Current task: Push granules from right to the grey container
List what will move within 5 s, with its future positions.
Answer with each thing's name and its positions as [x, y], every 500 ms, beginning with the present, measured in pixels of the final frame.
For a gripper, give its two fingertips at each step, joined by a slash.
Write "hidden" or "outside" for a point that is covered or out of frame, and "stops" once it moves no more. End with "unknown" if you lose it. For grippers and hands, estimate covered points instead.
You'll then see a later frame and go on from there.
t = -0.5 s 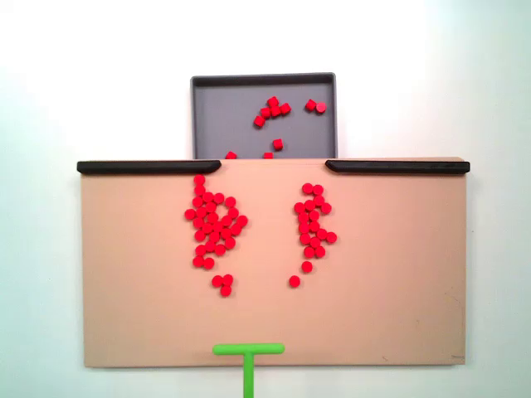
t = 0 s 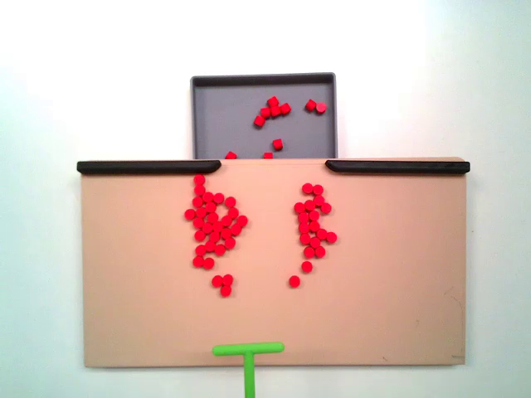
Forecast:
green T-shaped pusher: [250, 378] [250, 378] [250, 378] [250, 378] [253, 378] [299, 387] [379, 383] [422, 332] [424, 275] [404, 245] [391, 234]
robot gripper: outside outside outside outside outside outside outside [471, 334]/[457, 366] [471, 276]/[459, 308] [450, 244]/[441, 275] [437, 230]/[429, 262]

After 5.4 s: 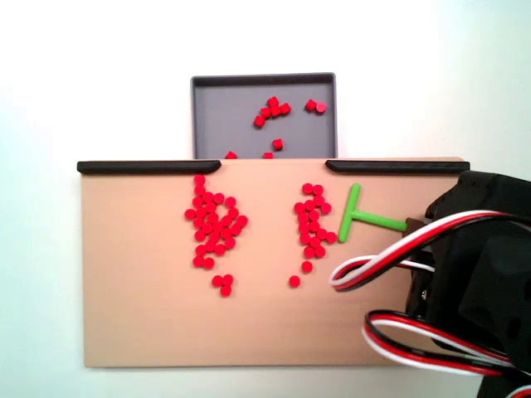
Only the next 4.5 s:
green T-shaped pusher: [382, 221] [367, 216] [351, 211] [341, 201] [331, 202] [308, 257] [286, 311] [269, 356] [271, 363] [274, 370]
cluster of red granules: [312, 227] [309, 226] [305, 226] [300, 221] [296, 217] [295, 213] [293, 210] stops
robot gripper: [427, 216]/[421, 248] [410, 211]/[403, 242] [393, 206]/[386, 235] [382, 202]/[370, 229] [373, 199]/[358, 225] outside outside outside outside outside

